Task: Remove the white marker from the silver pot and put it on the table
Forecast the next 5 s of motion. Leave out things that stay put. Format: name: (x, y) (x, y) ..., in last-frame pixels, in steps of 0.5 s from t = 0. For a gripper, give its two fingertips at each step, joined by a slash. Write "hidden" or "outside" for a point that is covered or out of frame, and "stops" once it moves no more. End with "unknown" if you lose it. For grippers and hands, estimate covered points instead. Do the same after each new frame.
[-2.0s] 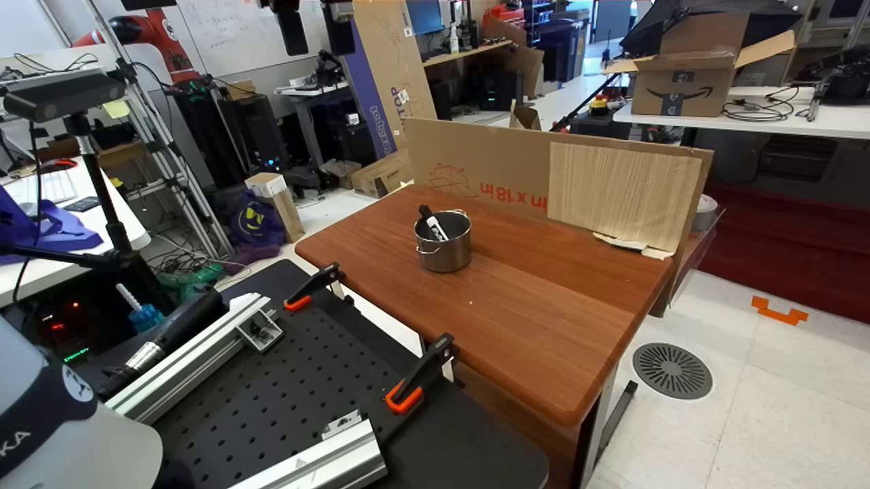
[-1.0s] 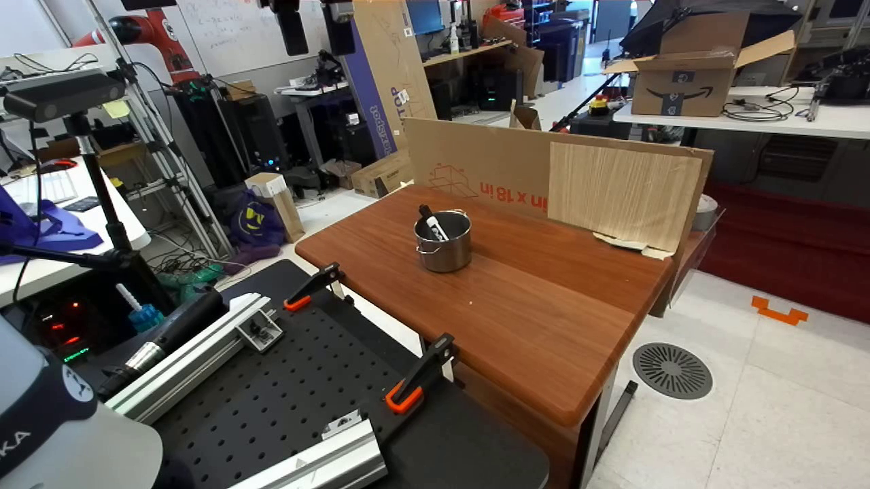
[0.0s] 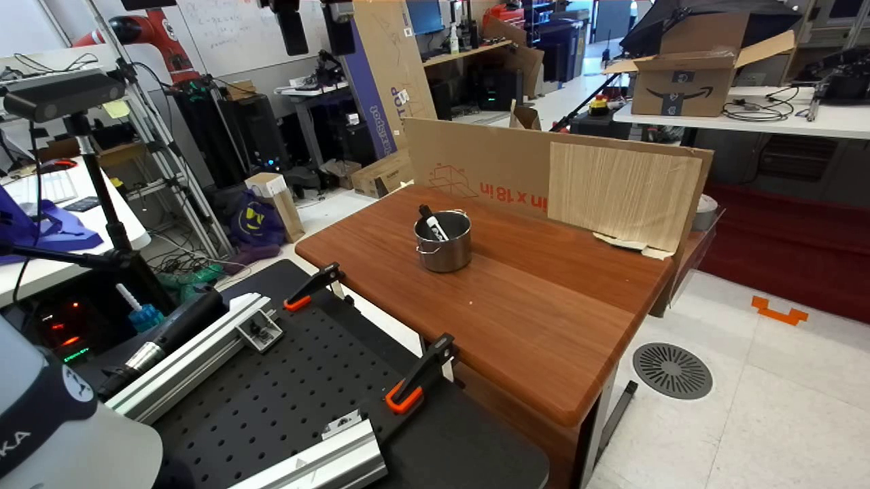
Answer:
gripper: (344, 53)/(301, 55) (351, 56)/(305, 62) (390, 85)/(334, 106) (425, 105)/(363, 129) (429, 120)/(370, 142) (429, 120)/(370, 143) (413, 139)/(360, 161) (417, 155)/(369, 177) (429, 168)/(385, 188) (437, 182)/(395, 201) (440, 195)/(401, 212)

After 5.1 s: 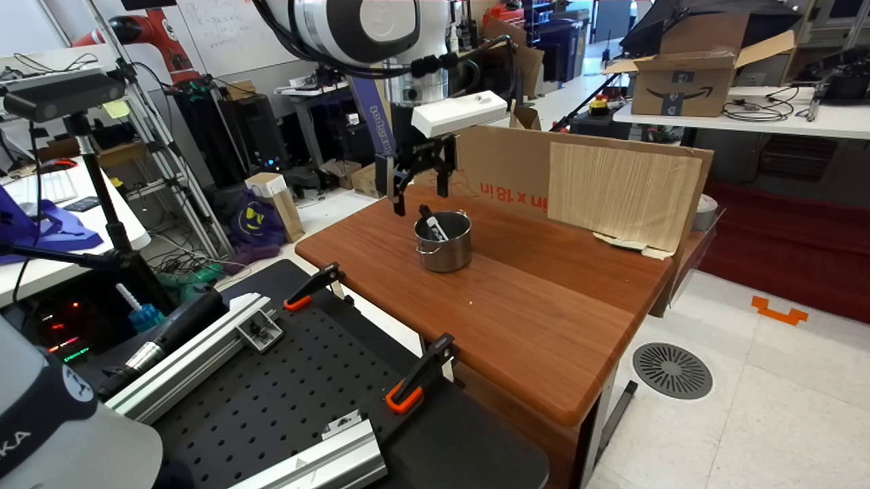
white marker with black cap: (436, 230) (438, 229) (439, 228) (433, 219) (422, 203) (411, 187) (404, 191) (398, 201) (401, 207) (409, 214) (413, 219)
gripper: (441, 196)/(402, 214) (439, 208)/(410, 221) (428, 213)/(420, 217) (427, 213)/(420, 216) (426, 193)/(419, 197) (400, 164)/(393, 168) (370, 163)/(363, 167) (374, 182)/(368, 185) (389, 192)/(383, 195) (395, 204)/(389, 207) (401, 215)/(395, 218)

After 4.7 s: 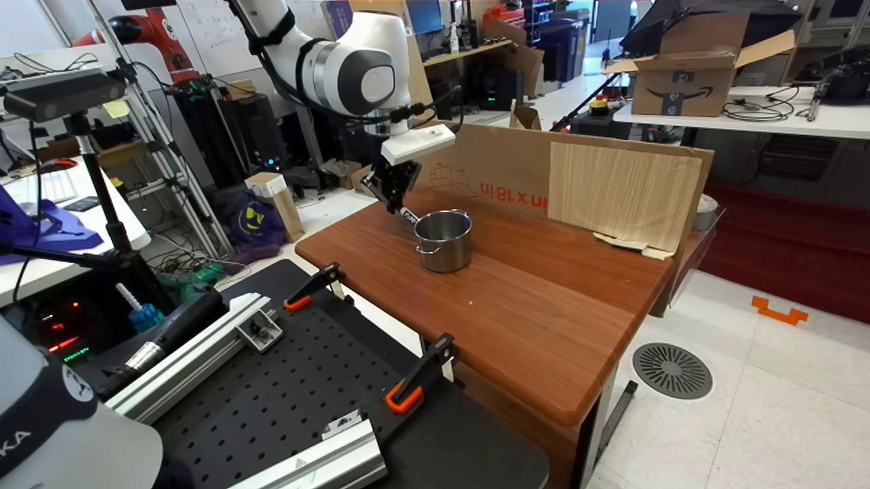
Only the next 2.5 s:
white marker with black cap: (412, 217) (414, 221) (422, 223) (431, 221) stops
gripper: (398, 209)/(392, 212) (403, 215)/(397, 217) (411, 210)/(388, 220) (416, 203)/(384, 217) (414, 199)/(381, 213) (408, 193)/(375, 207)

